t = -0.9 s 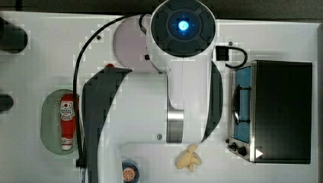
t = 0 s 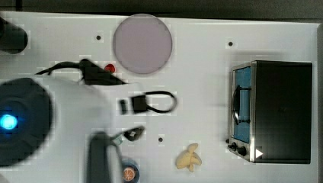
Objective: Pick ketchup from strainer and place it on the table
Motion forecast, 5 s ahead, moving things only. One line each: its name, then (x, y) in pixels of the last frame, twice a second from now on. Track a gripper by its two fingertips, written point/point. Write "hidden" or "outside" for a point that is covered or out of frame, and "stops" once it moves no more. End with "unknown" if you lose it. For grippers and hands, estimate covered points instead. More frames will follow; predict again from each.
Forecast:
red ketchup bottle: hidden (69, 120) (69, 120) (69, 120) hidden hidden hidden (66, 117) (52, 110) (100, 88) hidden
robot gripper: (143, 129)/(103, 126) (86, 122)/(62, 122) (65, 125)/(46, 125) (67, 127)/(48, 126) (71, 127)/(52, 125) (74, 127)/(57, 124) (76, 126)/(61, 123) (71, 125)/(57, 122) (57, 121)/(43, 118) (106, 99)/(91, 97) (172, 81)/(156, 80)

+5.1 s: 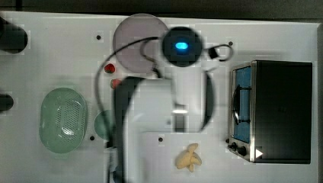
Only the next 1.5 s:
robot gripper: (191, 77)/(175, 77) (212, 96)/(197, 93) (190, 111)/(176, 109) (185, 112)/(169, 111)

